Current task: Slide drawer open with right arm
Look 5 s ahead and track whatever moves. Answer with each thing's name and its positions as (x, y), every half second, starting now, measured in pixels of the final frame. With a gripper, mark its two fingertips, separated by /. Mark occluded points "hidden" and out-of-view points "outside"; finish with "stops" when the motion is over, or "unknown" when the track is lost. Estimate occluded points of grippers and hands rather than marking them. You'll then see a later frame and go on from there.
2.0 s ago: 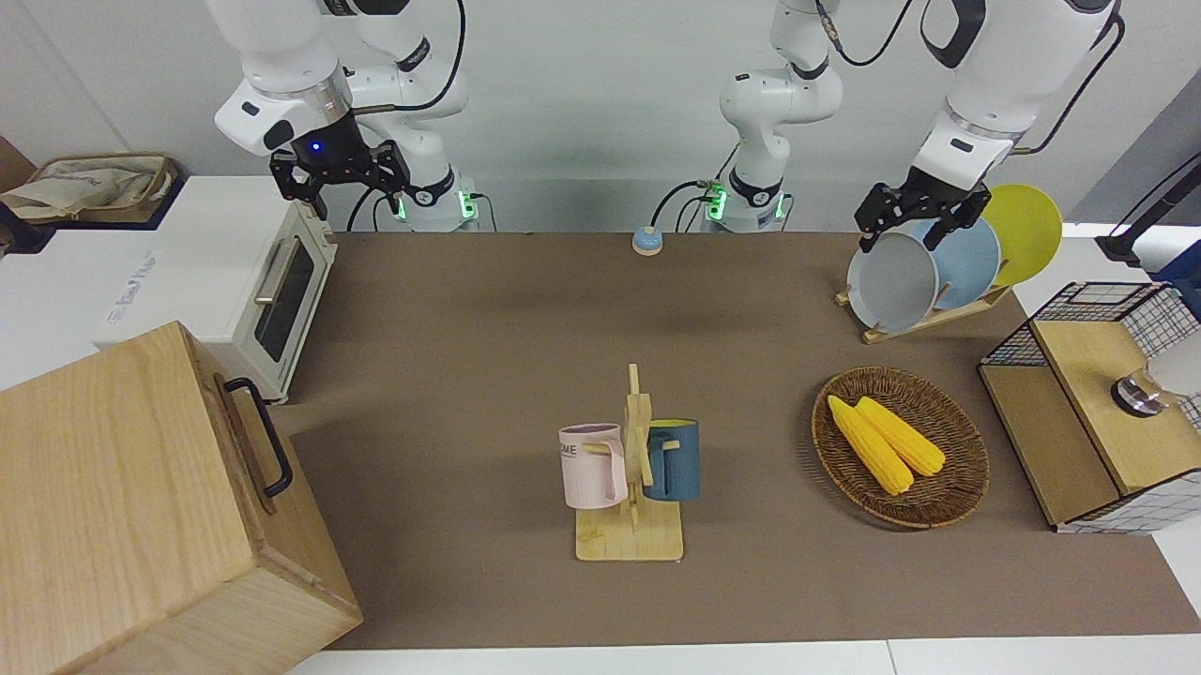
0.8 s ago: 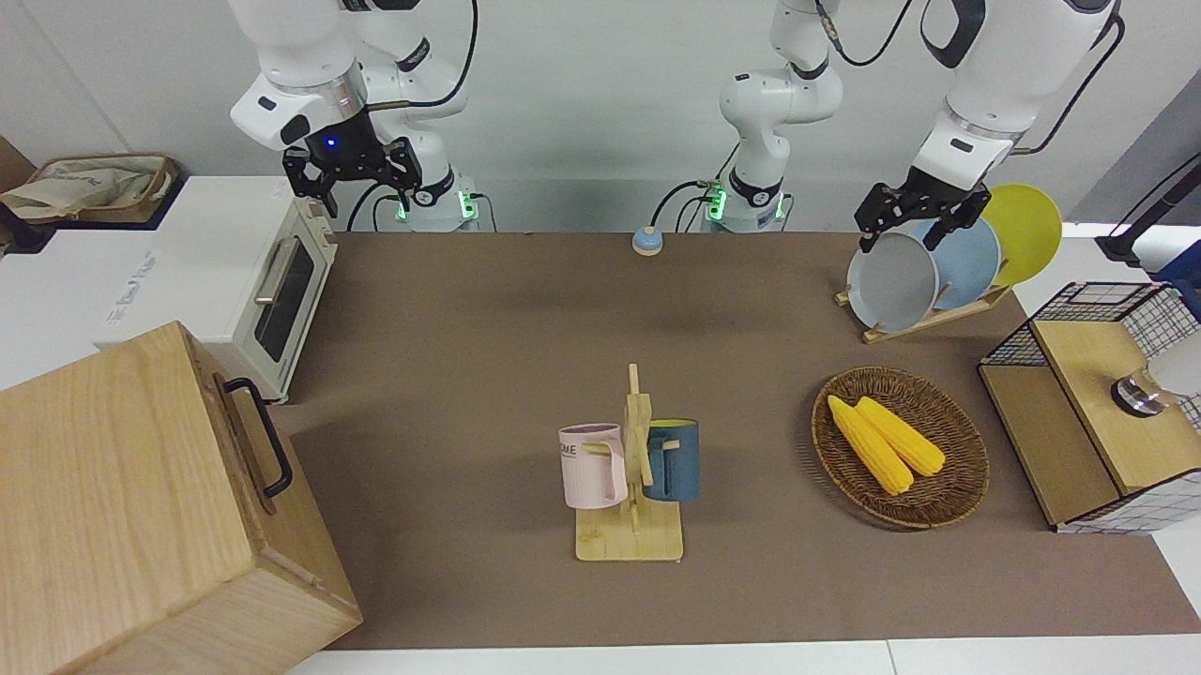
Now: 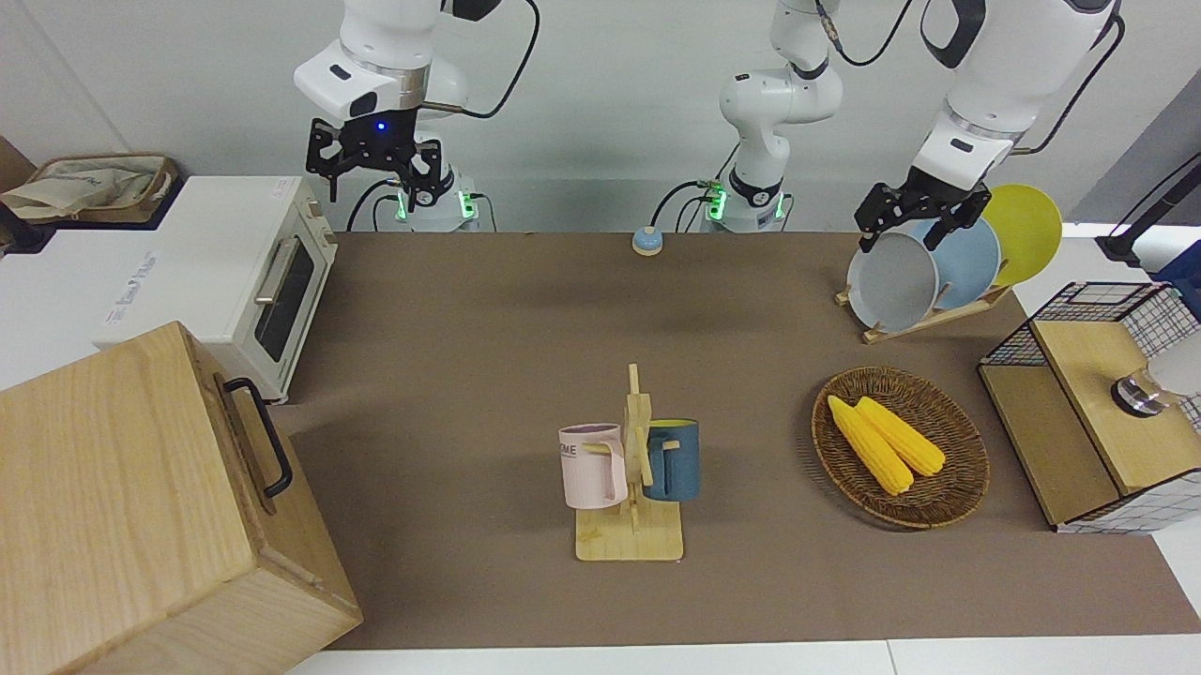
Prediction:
robot's right gripper: (337, 197)/(408, 208) (350, 197)/(416, 215) (358, 216)/(415, 243) (364, 227)/(410, 263) (370, 249)/(406, 292) (378, 258)/(405, 299) (382, 265)/(402, 303) (374, 289)/(392, 322) (352, 310)/(372, 341) (310, 338)/(332, 367) (267, 369)/(294, 395)

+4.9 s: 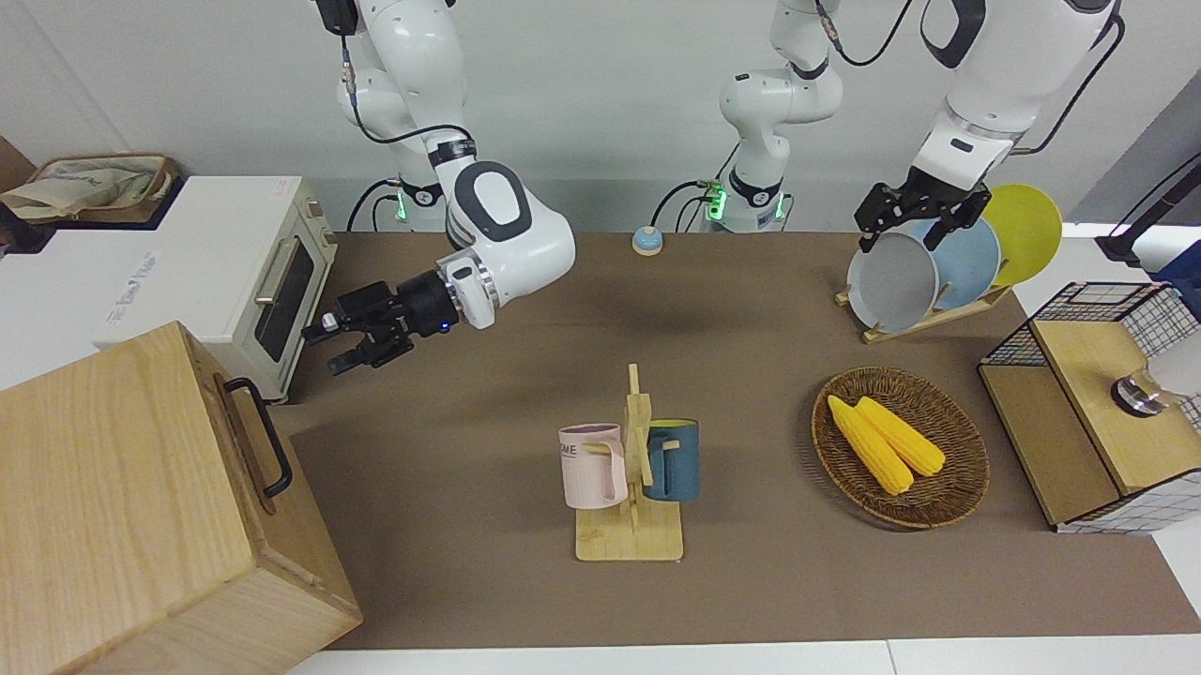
wooden drawer with black handle: (150, 510) (150, 510) (150, 510) (150, 510) (156, 507) (163, 502) (173, 496) (208, 478) (242, 460) (273, 443) (287, 435)
robot's right gripper: (273, 365)/(299, 391) (253, 386)/(284, 412) (245, 399)/(274, 427) (236, 410)/(256, 430) (244, 423)/(250, 429) (246, 422)/(252, 429) (268, 411)/(274, 418) (307, 392)/(313, 398) (349, 371)/(354, 378) (379, 355)/(383, 362) (406, 341)/(410, 347)

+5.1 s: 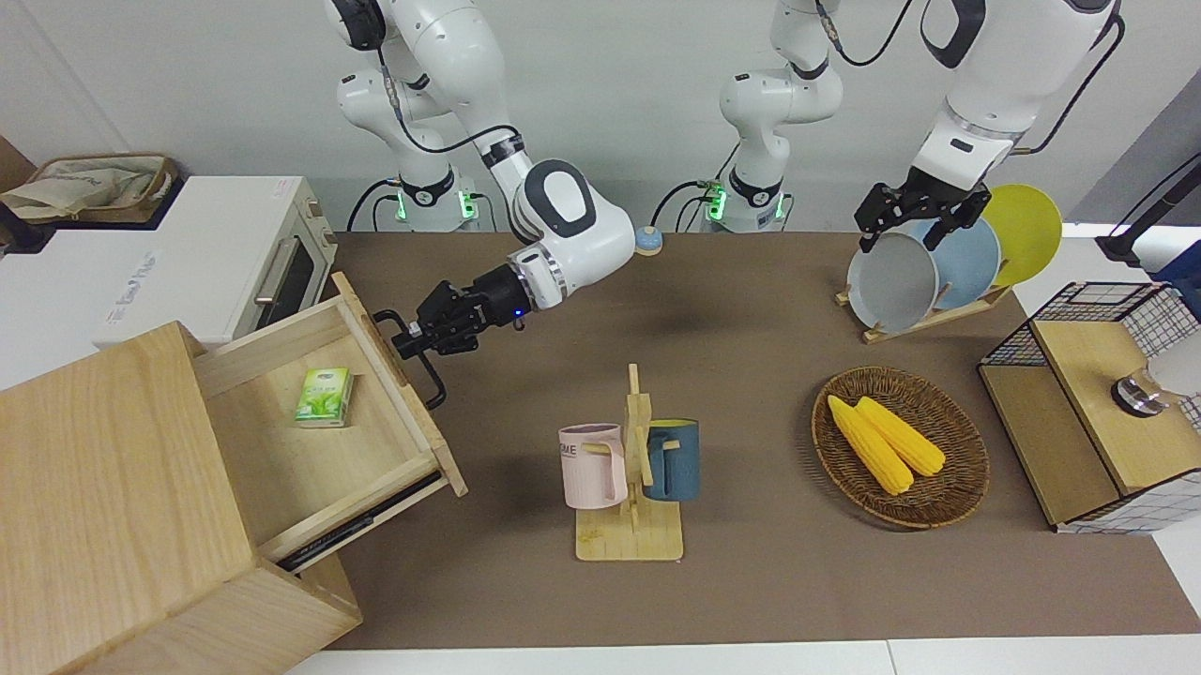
wooden drawer with black handle: (289, 433) (324, 414) (331, 409) stops
small green packet: (325, 396) (363, 375) (371, 370) stops
robot's right gripper: (412, 337)/(416, 344) (439, 321)/(442, 328) (446, 315)/(450, 322) (446, 312)/(450, 320) (450, 278)/(462, 308) (459, 264)/(473, 303) (479, 260)/(491, 298) (492, 260)/(507, 292) (509, 255)/(540, 277) (473, 229)/(523, 241) (410, 216)/(473, 218)

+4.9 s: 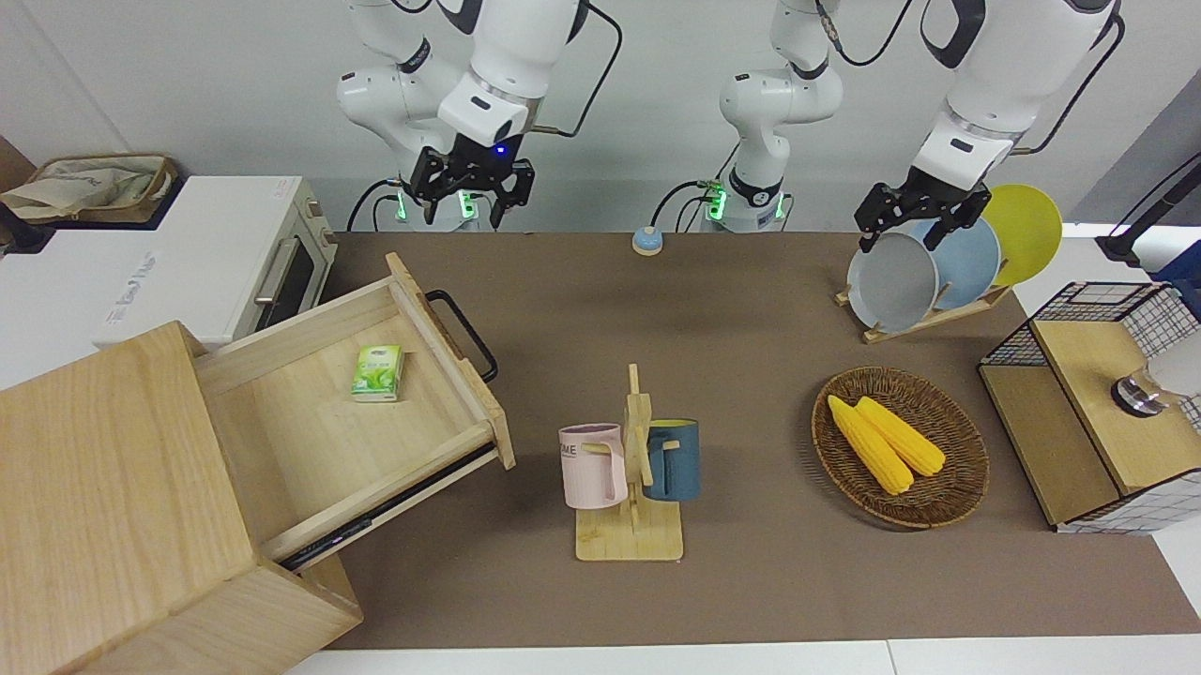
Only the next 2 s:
robot's right gripper: (428, 220)/(489, 224) (384, 214)/(450, 210) (339, 223)/(403, 216) (341, 251)/(404, 242) (331, 274)/(395, 265)

